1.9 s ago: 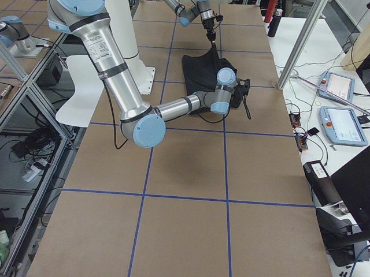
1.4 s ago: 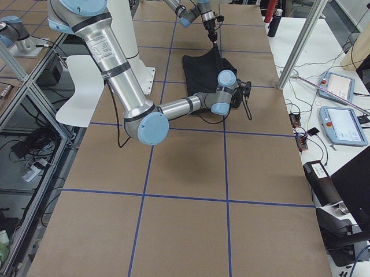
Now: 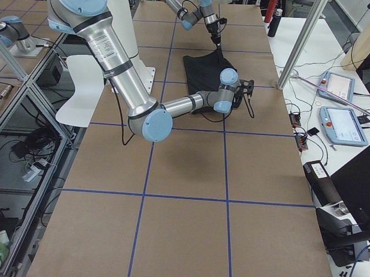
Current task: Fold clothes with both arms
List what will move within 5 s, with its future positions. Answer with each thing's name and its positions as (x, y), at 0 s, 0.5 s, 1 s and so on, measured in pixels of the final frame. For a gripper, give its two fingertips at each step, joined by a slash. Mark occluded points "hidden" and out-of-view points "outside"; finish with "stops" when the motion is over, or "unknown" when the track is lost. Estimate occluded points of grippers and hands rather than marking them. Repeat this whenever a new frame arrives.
black T-shirt: (212, 83) (213, 84) (213, 85) (213, 85) (213, 85) (213, 85) (213, 85) (213, 85) (213, 85) (210, 85) (196, 84)
robot's left gripper: (219, 49)/(219, 49) (219, 47)/(221, 47) (219, 44)/(223, 44) (219, 42)/(224, 42) stops
robot's right gripper: (238, 95)/(238, 96) (238, 94)/(238, 98) (233, 90)/(231, 103) (215, 100)/(211, 114) (203, 102)/(199, 115) (198, 102)/(194, 115) (197, 102)/(193, 115) (195, 103)/(192, 114) (193, 106)/(192, 107) (187, 102)/(187, 103) (157, 80)/(157, 80)

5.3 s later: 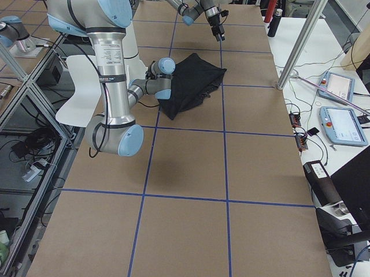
robot's left gripper: (219, 41)/(223, 41) (218, 42)/(222, 41) (208, 41)/(212, 41) (195, 46)/(199, 47) (192, 51)/(196, 52) (191, 53)/(195, 54) (191, 54)/(195, 55) stops
robot's right gripper: (147, 73)/(147, 73) (148, 68)/(146, 75) (171, 65)/(166, 79) (186, 67)/(180, 81) (188, 67)/(182, 81) stops

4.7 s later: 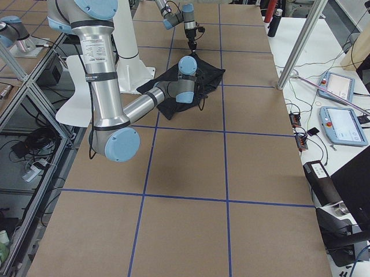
black T-shirt: (183, 85) (187, 83) (191, 82) (197, 81) (204, 81) (210, 81) stops
robot's left gripper: (193, 55)/(193, 55) (196, 55)/(196, 55) (211, 55)/(211, 55) (227, 54)/(227, 54) (240, 58)/(240, 58) (245, 61)/(245, 61) (246, 62)/(247, 62) (248, 54)/(253, 54) (244, 43)/(249, 42) (236, 39)/(240, 38) (232, 39)/(237, 38)
robot's right gripper: (189, 68)/(183, 82) (190, 69)/(183, 82) (191, 69)/(185, 83) (193, 70)/(187, 84) (195, 70)/(188, 84) (196, 70)/(189, 84) (196, 70)/(190, 85) (197, 71)/(190, 85) (198, 72)/(193, 87) (199, 73)/(198, 87) (193, 80)/(193, 91)

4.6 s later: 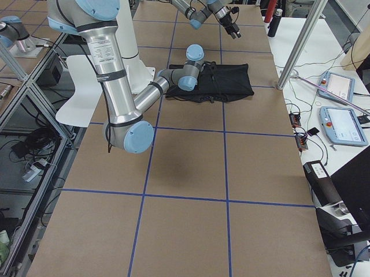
robot's left gripper: (235, 38)/(240, 37) (232, 39)/(236, 38) (230, 39)/(235, 39) (230, 40)/(234, 39) (229, 40)/(234, 40) (229, 41)/(233, 40) (228, 42)/(233, 41) stops
robot's right gripper: (199, 74)/(197, 88) (192, 81)/(192, 92) (185, 84)/(187, 94) (183, 89)/(185, 97) (182, 89)/(185, 97) (182, 91)/(184, 99) (183, 92)/(185, 100) (186, 93)/(188, 101) (187, 98)/(188, 106) (190, 96)/(192, 104) (194, 89)/(196, 97)

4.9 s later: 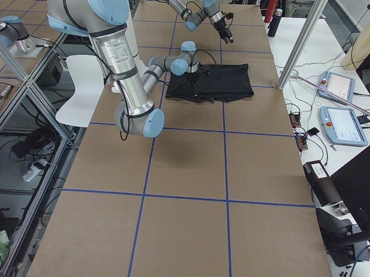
robot's right gripper: (193, 90)/(196, 98) (193, 88)/(196, 95) (192, 90)/(195, 97) (193, 93)/(195, 100) (197, 96)/(200, 104) (199, 95)/(202, 103) (199, 87)/(202, 95) (192, 88)/(196, 96) (193, 91)/(196, 98) (196, 93)/(199, 101) (198, 95)/(201, 102)

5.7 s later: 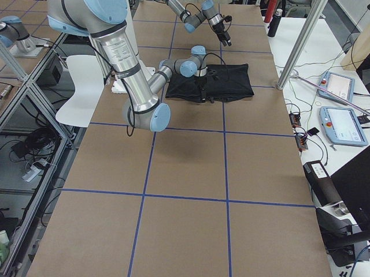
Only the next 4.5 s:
robot's right gripper: (200, 95)/(203, 102) (202, 94)/(205, 101) (205, 95)/(208, 103) (207, 96)/(211, 103) (210, 96)/(214, 103) (217, 91)/(221, 99) (226, 92)/(230, 100) (229, 93)/(233, 101) (232, 96)/(236, 104) (232, 91)/(236, 100)

